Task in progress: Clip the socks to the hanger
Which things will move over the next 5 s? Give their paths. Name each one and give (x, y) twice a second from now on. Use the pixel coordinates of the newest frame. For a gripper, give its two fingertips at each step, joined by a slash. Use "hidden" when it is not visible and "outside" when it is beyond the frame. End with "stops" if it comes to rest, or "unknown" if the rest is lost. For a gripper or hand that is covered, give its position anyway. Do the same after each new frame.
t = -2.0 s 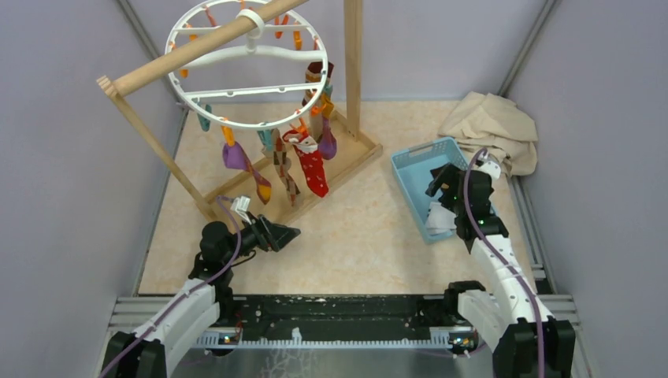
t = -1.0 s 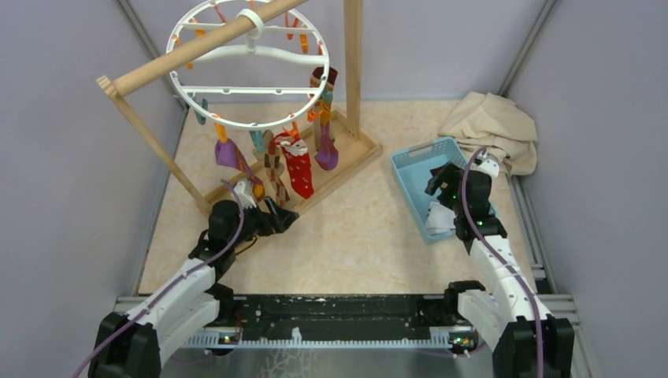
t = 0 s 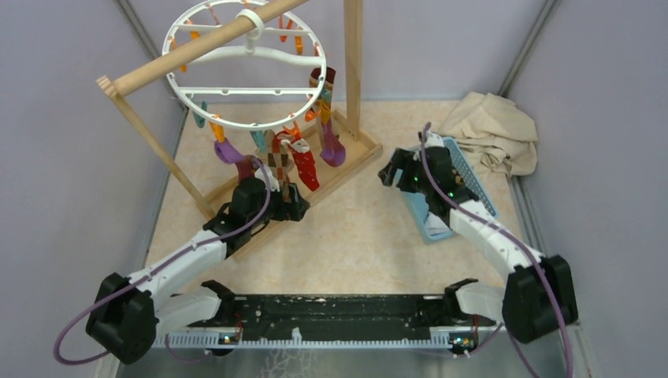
wooden hanging stand: (240, 127) (240, 127) (238, 129) (241, 129) (248, 125) (245, 121) (241, 116) (240, 114) stops
white round clip hanger: (244, 64) (246, 64) (247, 64) (252, 65) (270, 62) (263, 54) (255, 46) stops
red Christmas sock: (300, 160) (306, 166) (290, 166) (288, 169) (297, 164) (281, 150) (265, 136) (262, 132) (272, 134) (276, 136) (290, 139)
purple sock with orange toe: (237, 165) (234, 169) (231, 160) (226, 161) (239, 144) (223, 124) (206, 104) (208, 106) (219, 118) (216, 120) (231, 130)
brown and red argyle sock: (279, 167) (276, 170) (264, 171) (270, 171) (271, 157) (254, 141) (236, 125) (239, 126) (254, 135) (245, 138) (266, 141)
purple sock with mustard cuff: (331, 136) (324, 141) (331, 141) (326, 151) (336, 148) (321, 141) (305, 134) (304, 128) (315, 128) (320, 124) (320, 124)
beige sock with striped cuff: (324, 108) (325, 105) (334, 110) (333, 119) (350, 119) (338, 114) (325, 108) (324, 104) (337, 102) (326, 99) (336, 98)
left gripper: (293, 184)/(309, 205) (284, 196)/(300, 218) (282, 200)/(296, 222) (287, 195)/(297, 223) (295, 185)/(302, 214) (284, 175)/(294, 202) (272, 164)/(286, 191) (261, 173)/(279, 198) (253, 194)/(274, 217) (248, 198)/(270, 222) (249, 199)/(269, 223)
right gripper: (392, 157)/(381, 180) (357, 123)/(351, 147) (353, 125)/(352, 148) (356, 128)/(358, 154) (368, 136)/(367, 160) (369, 143)/(367, 169) (370, 151)/(366, 178) (370, 132)/(365, 157) (371, 100)/(366, 120) (356, 106)/(353, 127) (349, 115)/(353, 137)

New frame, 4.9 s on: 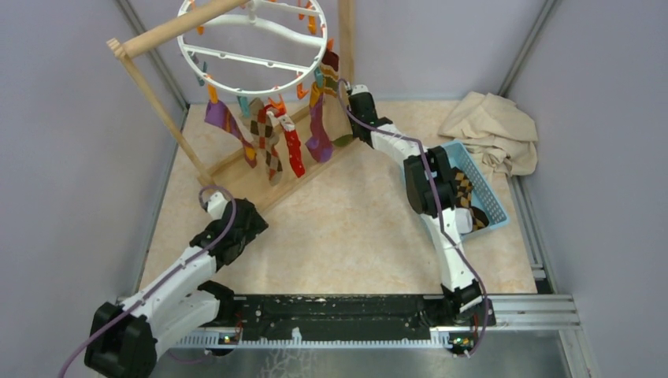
wooden hanging stand: (240, 112) (248, 104) (268, 96) (286, 90) stops
white round clip hanger: (253, 45) (258, 44) (276, 41) (292, 40) (299, 40) stops
red Christmas sock: (289, 140) (295, 136) (301, 132) (299, 134) (287, 131) (279, 126) (276, 124) (273, 122) (271, 121) (275, 122) (276, 125)
purple sock with orange toe: (231, 131) (235, 128) (243, 117) (243, 104) (242, 91) (245, 82) (245, 80) (245, 79) (245, 79) stops
brown and red argyle sock: (266, 141) (265, 138) (272, 131) (272, 127) (263, 116) (257, 104) (256, 103) (254, 101) (254, 101) (255, 102) (255, 107)
purple sock with mustard cuff: (319, 125) (320, 118) (333, 119) (336, 125) (327, 133) (319, 137) (313, 138) (307, 138) (305, 139) (313, 136) (315, 137)
beige sock with striped cuff: (336, 99) (335, 94) (349, 97) (357, 102) (352, 114) (347, 125) (344, 127) (340, 130) (339, 132) (342, 124) (343, 126)
left gripper: (247, 200)/(268, 224) (259, 193)/(272, 216) (251, 184)/(268, 206) (245, 176)/(265, 199) (244, 161)/(266, 185) (246, 144)/(267, 169) (243, 145)/(262, 168) (241, 146)/(256, 168) (236, 147)/(249, 168) (229, 147)/(245, 163) (227, 142)/(244, 158)
right gripper: (349, 114)/(353, 136) (354, 123)/(356, 147) (357, 138)/(359, 161) (359, 148)/(361, 172) (365, 146)/(366, 171) (372, 150)/(373, 177) (372, 155)/(373, 182) (372, 160)/(373, 186) stops

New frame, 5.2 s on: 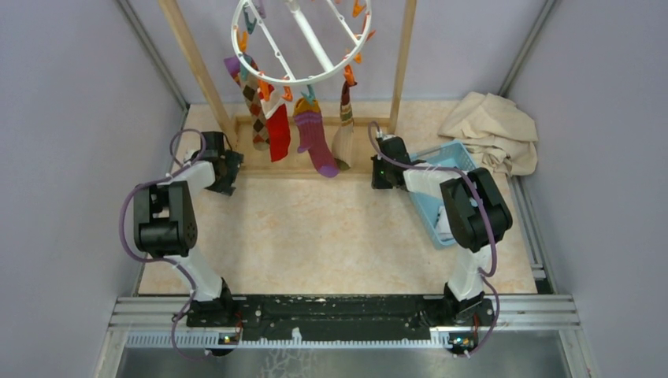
purple sock with orange toe: (242, 85) (239, 86) (237, 87) (240, 88) (235, 90) (237, 92) (237, 92) (236, 92) (235, 87) (244, 78) (251, 70)
purple sock with mustard cuff: (315, 137) (317, 135) (319, 133) (324, 131) (324, 133) (326, 131) (328, 130) (327, 130) (326, 128) (304, 137) (301, 129)
beige sock with striped cuff: (343, 126) (342, 122) (343, 117) (351, 113) (348, 114) (350, 112) (350, 109) (348, 112) (340, 111) (332, 129) (329, 127)
left gripper: (227, 140)/(243, 157) (221, 140)/(239, 157) (214, 145)/(238, 161) (205, 166)/(248, 176) (219, 141)/(261, 158) (235, 139)/(275, 159) (250, 135)/(287, 158) (251, 134)/(288, 156) (254, 135)/(290, 158) (263, 133)/(302, 157) (267, 132)/(306, 156)
right gripper: (374, 163)/(374, 188) (379, 155)/(378, 180) (381, 145)/(382, 170) (375, 133)/(388, 152) (359, 81)/(371, 98) (358, 90)/(369, 107) (366, 70)/(377, 88) (362, 61)/(370, 80) (346, 86)/(349, 106) (326, 115)/(342, 133) (315, 118)/(333, 137)

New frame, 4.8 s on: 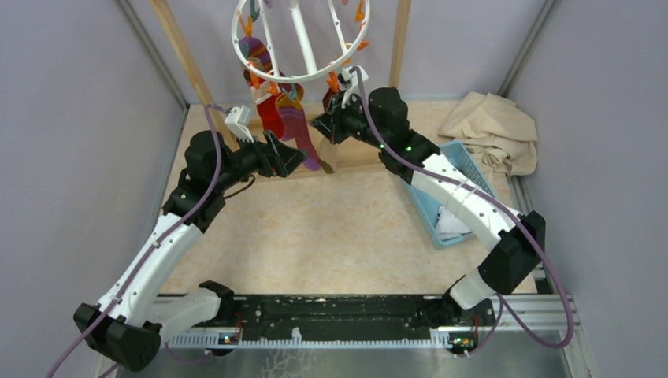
red Christmas sock: (268, 116) (270, 117) (271, 118) (271, 118) (262, 112) (257, 110) (256, 108) (257, 112) (246, 101) (253, 82) (257, 78)
purple sock with orange toe: (254, 68) (247, 72) (240, 77) (237, 78) (250, 64) (258, 60) (258, 59) (250, 67) (264, 53) (273, 59) (279, 61)
brown and red argyle sock: (259, 94) (255, 98) (251, 102) (250, 103) (259, 88) (261, 84) (262, 82) (255, 87) (255, 77) (265, 80) (269, 81)
purple sock with mustard cuff: (299, 129) (305, 129) (311, 129) (312, 131) (289, 139) (283, 137) (291, 135) (296, 133) (262, 115) stops
beige sock with striped cuff: (328, 129) (330, 124) (332, 118) (330, 116) (306, 130) (308, 130) (329, 125) (315, 126) (283, 123) stops
left gripper: (267, 132)/(306, 156) (266, 133)/(306, 156) (265, 134)/(307, 156) (266, 134)/(308, 156) (277, 131)/(314, 151) (299, 118)/(334, 138) (334, 99)/(368, 120) (336, 77)/(363, 89) (303, 81)/(319, 92) (275, 85)/(292, 97) (268, 87)/(286, 99)
right gripper: (311, 123)/(331, 142) (320, 111)/(335, 129) (328, 98)/(340, 115) (330, 92)/(339, 109) (301, 116)/(313, 133) (348, 110)/(358, 132) (409, 99)/(418, 131) (408, 115)/(414, 143) (392, 116)/(401, 142) (361, 106)/(379, 129) (345, 99)/(365, 121)

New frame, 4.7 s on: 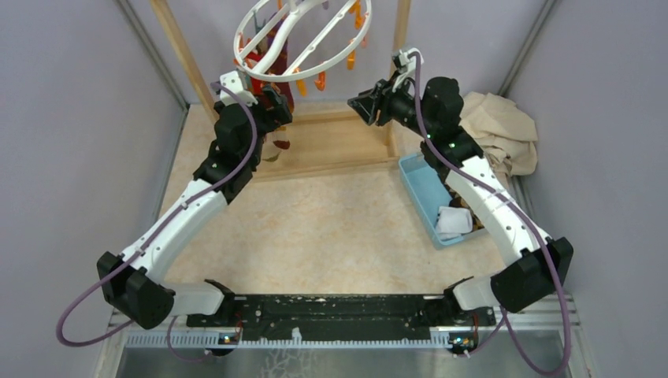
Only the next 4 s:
purple sock with orange toe: (278, 61) (280, 62) (282, 63) (284, 64) (286, 65) (288, 66) (290, 67) (295, 64) (299, 61)
purple sock with mustard cuff: (265, 112) (266, 114) (267, 117) (268, 119) (269, 122) stops
beige sock with striped cuff: (278, 123) (279, 125) (281, 126) (283, 127) (284, 129) (286, 130) (288, 131) (299, 138) (312, 145)
left gripper: (268, 87)/(286, 98) (268, 87)/(286, 99) (268, 88)/(286, 100) (268, 89)/(286, 101) (268, 89)/(286, 102) (267, 90)/(286, 102) (267, 91)/(286, 103) (272, 97)/(298, 109) (278, 103)/(311, 114)
right gripper: (348, 101)/(369, 124) (343, 98)/(361, 119) (339, 94)/(353, 113) (335, 91)/(345, 107) (331, 87)/(337, 102) (327, 83)/(329, 96) (323, 80)/(321, 90) (320, 85)/(318, 95) (317, 90)/(316, 100)

